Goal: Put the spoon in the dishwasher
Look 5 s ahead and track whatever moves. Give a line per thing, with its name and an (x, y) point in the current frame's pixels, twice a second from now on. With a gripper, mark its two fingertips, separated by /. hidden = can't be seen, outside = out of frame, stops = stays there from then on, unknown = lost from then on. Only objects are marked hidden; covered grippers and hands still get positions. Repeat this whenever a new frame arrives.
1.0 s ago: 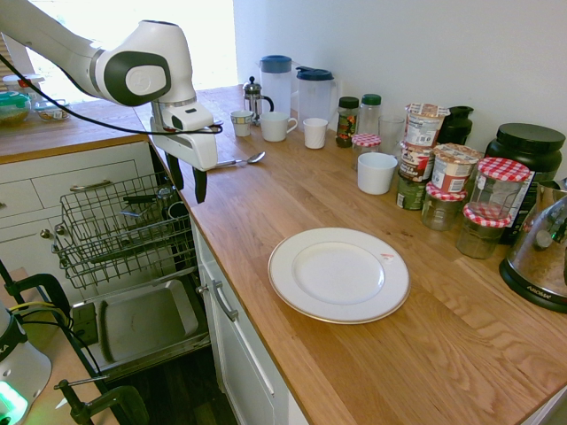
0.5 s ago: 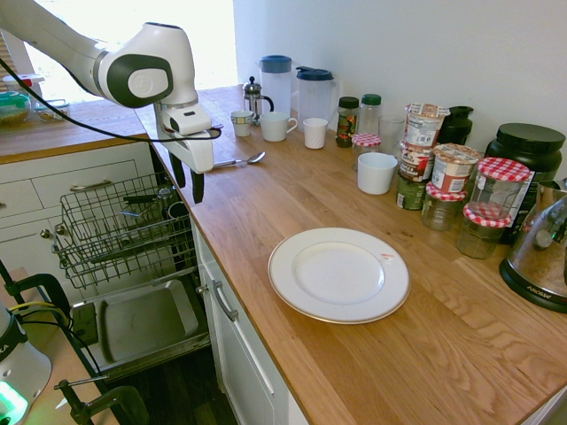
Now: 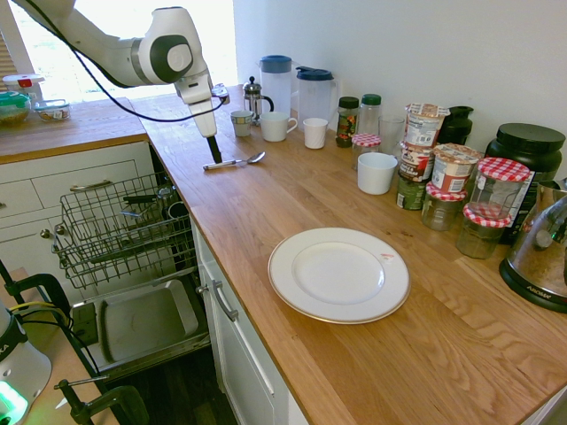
metal spoon: (237, 161) (237, 161) (237, 161) (237, 161) (237, 161) (238, 163) (226, 153) (192, 156) (152, 163) (111, 170) (107, 195)
gripper: (217, 163)/(213, 150) (241, 158)/(237, 147) (243, 164)/(239, 154) (244, 167)/(239, 157) (242, 167)/(238, 159) (245, 166)/(244, 162) (244, 157)/(244, 157) (194, 145)/(194, 145) (152, 153)/(152, 152) (124, 164)/(124, 163) (110, 197)/(110, 197)

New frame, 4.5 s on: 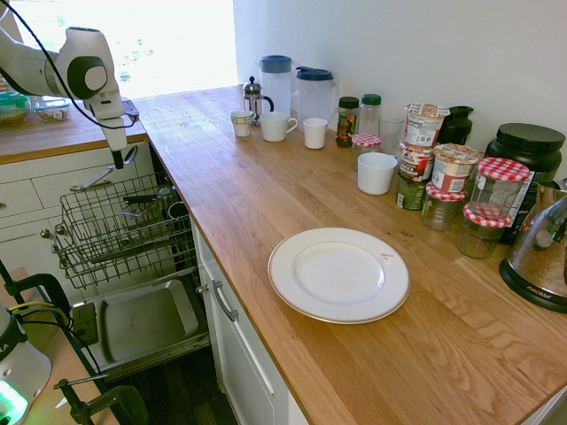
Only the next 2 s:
metal spoon: (108, 170) (107, 197) (106, 223) (110, 239) (118, 248)
gripper: (122, 166)/(122, 165) (110, 199)/(109, 198) (110, 222)/(110, 222) (119, 236)/(119, 236) (127, 236)/(127, 236)

